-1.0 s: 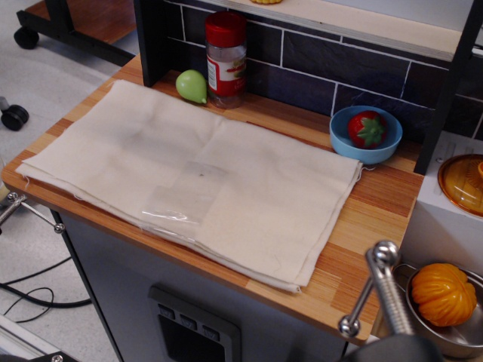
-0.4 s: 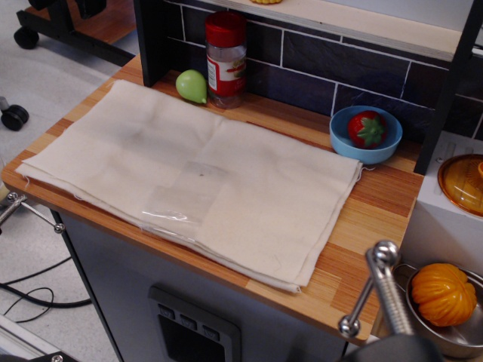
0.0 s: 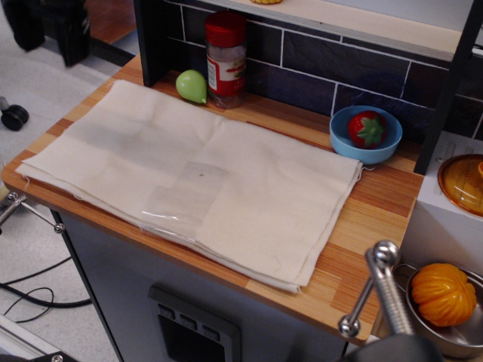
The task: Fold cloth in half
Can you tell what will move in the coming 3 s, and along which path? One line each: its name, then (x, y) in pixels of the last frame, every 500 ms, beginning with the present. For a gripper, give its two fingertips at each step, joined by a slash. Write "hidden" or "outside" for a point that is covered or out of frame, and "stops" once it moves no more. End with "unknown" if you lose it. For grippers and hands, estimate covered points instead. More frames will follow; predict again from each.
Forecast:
cream cloth: (202, 179) (202, 179) (202, 179) (200, 177) (193, 171) (186, 168) (194, 161)
black robot gripper: (29, 50)/(72, 65) (40, 88)/(80, 106) (59, 120)/(95, 137) (62, 128)/(95, 141) (76, 121)/(93, 132) (69, 93)/(83, 103) (121, 57)/(132, 66)

